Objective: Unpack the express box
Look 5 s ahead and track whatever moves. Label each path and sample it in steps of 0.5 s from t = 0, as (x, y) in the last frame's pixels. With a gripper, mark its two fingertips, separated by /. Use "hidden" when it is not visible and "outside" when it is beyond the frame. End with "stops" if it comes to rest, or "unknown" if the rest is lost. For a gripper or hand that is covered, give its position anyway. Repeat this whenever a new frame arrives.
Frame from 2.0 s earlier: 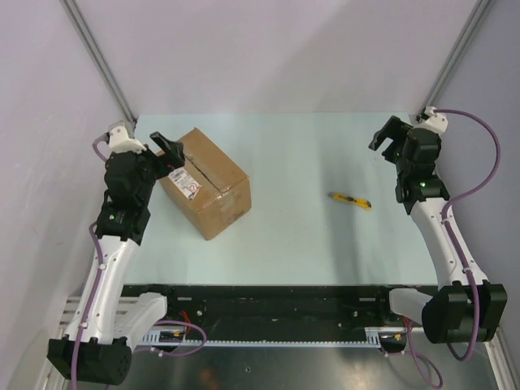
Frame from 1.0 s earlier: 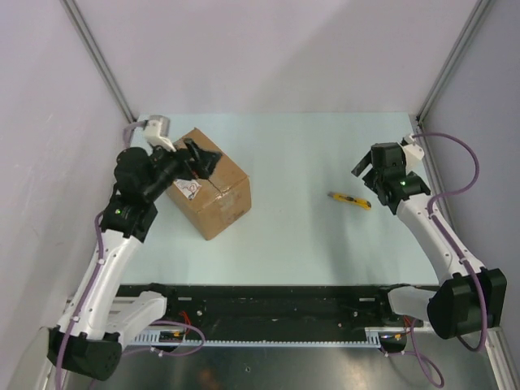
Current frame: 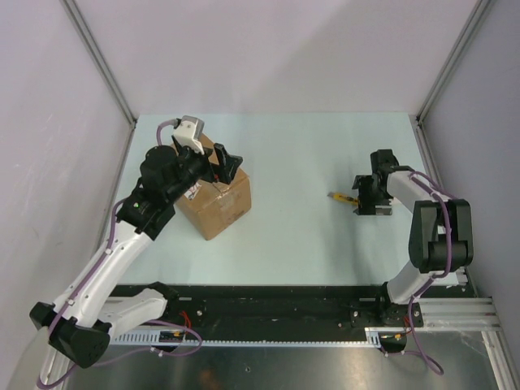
yellow utility knife: (350, 200) (350, 200) (349, 201) (351, 202) (349, 191) (333, 164) (327, 152) (324, 145) (323, 145) (321, 145) (313, 134)
robot's left gripper: (214, 150)/(241, 157) (210, 148)/(237, 154) (209, 148)/(236, 154) (209, 148)/(237, 154) (242, 158)/(266, 164) (278, 157)/(298, 162) (295, 157)/(312, 162) (301, 156)/(318, 160) (308, 153)/(314, 154) (310, 151)/(310, 151) (298, 140)/(298, 140)
robot's right gripper: (355, 190)/(356, 211) (359, 193)/(358, 209) (359, 200)/(358, 206) (360, 201)/(361, 206) (357, 186)/(359, 192) (341, 159)/(341, 165) (335, 142)/(334, 148) (331, 140)/(330, 146) (330, 141)/(329, 148) (330, 136)/(328, 152) (337, 122)/(337, 140)

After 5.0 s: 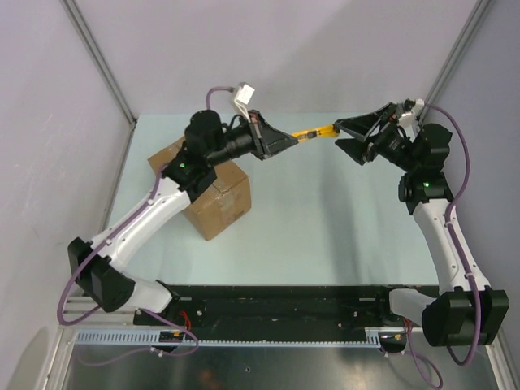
yellow utility knife: (313, 133) (312, 123) (316, 127) (318, 125) (319, 123) (318, 122) (317, 122) (317, 122) (314, 124) (305, 135) (290, 144)
robot's left gripper: (297, 139)/(297, 139) (290, 131)/(290, 131) (298, 135)/(298, 135) (302, 131)/(302, 131) (303, 132)/(303, 132) (303, 132)/(303, 132) (303, 132)/(303, 132) (301, 132)/(301, 132) (293, 129)/(299, 131) (184, 128)/(202, 122) (135, 174)/(146, 160)
robot's right gripper: (337, 122)/(337, 140) (325, 128)/(323, 124) (323, 117)/(315, 118) (317, 122)/(311, 124) (313, 124)/(312, 124) (310, 124)/(310, 124) (310, 123)/(309, 124) (309, 123)/(308, 124) (307, 125)/(307, 125) (293, 139)/(295, 139) (283, 146)/(284, 146)

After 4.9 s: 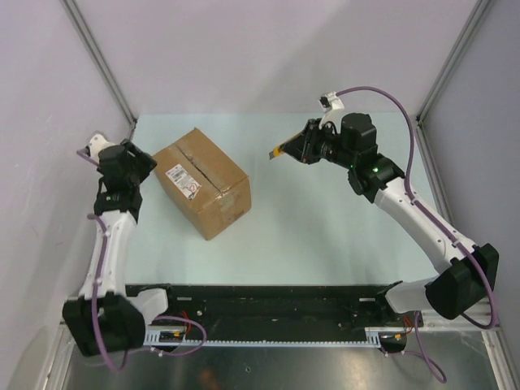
cardboard box: (201, 184) (204, 181) (219, 177) (251, 180) (273, 186) stops
yellow utility knife: (290, 145) (296, 139) (299, 138) (295, 141) (289, 144) hidden hidden hidden hidden hidden hidden
robot's left gripper: (134, 169)/(147, 155) (140, 178)/(148, 163) (178, 166)/(185, 156) (213, 189)/(220, 180) (229, 206)/(237, 199) (210, 151)/(229, 145) (232, 149)/(250, 150) (233, 150)/(247, 151) stops
robot's right gripper: (282, 146)/(284, 146) (295, 137)/(296, 137) (294, 138)/(296, 137) (288, 141)/(290, 140) (286, 144)/(288, 144) (273, 140)/(275, 140) (267, 138)/(269, 137) (265, 136)/(267, 135) stops

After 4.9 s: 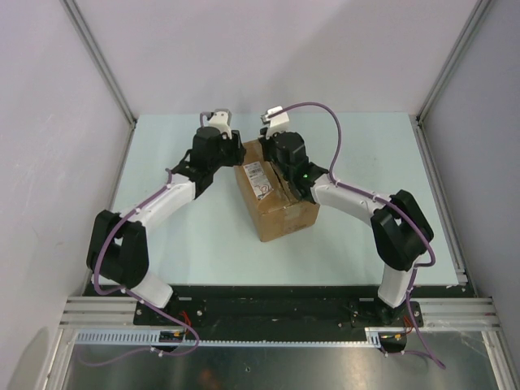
robot's left gripper: (234, 150)/(246, 151) (235, 151)/(245, 151) (235, 152)/(245, 151) (235, 152)/(245, 151) (235, 152)/(245, 151) (236, 152)/(245, 151) (237, 152)/(246, 151) (238, 153)/(247, 151) (229, 157)/(250, 154) (255, 156)/(271, 157) (281, 170)/(293, 172)
robot's right gripper: (262, 137)/(264, 137) (267, 143)/(269, 142) (272, 152)/(274, 151) (274, 163)/(276, 162) (283, 173)/(285, 172) (286, 184)/(289, 184) (293, 192)/(295, 191) (296, 199)/(298, 198) (295, 199)/(297, 199) (296, 186)/(298, 186) (292, 189)/(294, 189)

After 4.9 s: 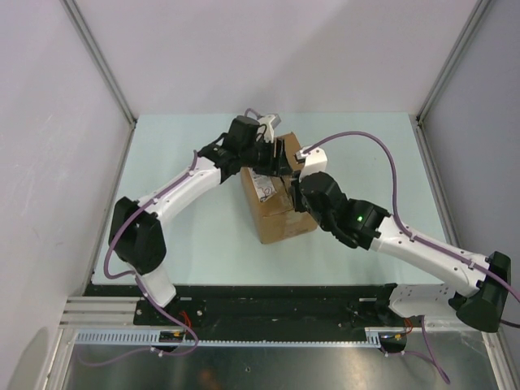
robot's left gripper: (281, 170)/(293, 172) (281, 171)/(291, 173) (281, 172)/(290, 173) (280, 172)/(290, 174) (280, 173)/(289, 174) (280, 172)/(287, 174) (279, 174)/(286, 175) (275, 168)/(284, 168) (222, 126)/(235, 123) (226, 152)/(237, 150) (232, 155)/(242, 154)
robot's right gripper: (292, 188)/(294, 187) (293, 194)/(295, 193) (299, 200)/(301, 199) (294, 191)/(296, 190) (293, 195)/(296, 194) (302, 204)/(305, 203) (309, 211)/(312, 211) (329, 210)/(332, 210) (328, 226)/(330, 226) (333, 226)/(335, 225) (327, 216)/(329, 216)

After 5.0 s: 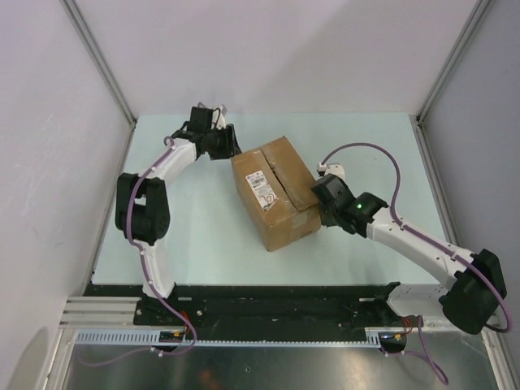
cardboard box: (278, 193) (270, 193) stops
yellow utility knife: hidden hidden hidden hidden (333, 153) (330, 157) (326, 155) (320, 159) (321, 162) (321, 167) (321, 174)
robot's left gripper: (232, 157)/(243, 155) (223, 171)/(234, 169) (211, 187)/(223, 186) (208, 137)/(223, 136) (297, 153)/(306, 156) (305, 155)/(309, 156) (306, 157)/(308, 158) stops
robot's right gripper: (327, 215)/(330, 214) (330, 189)/(332, 188) (321, 167)/(323, 167) (340, 140)/(343, 140) (331, 148)/(333, 148) (328, 158)/(330, 158) (322, 154)/(324, 154) (315, 160)/(317, 160) (317, 160)/(319, 160) (317, 163)/(319, 164) (314, 169)/(316, 169)

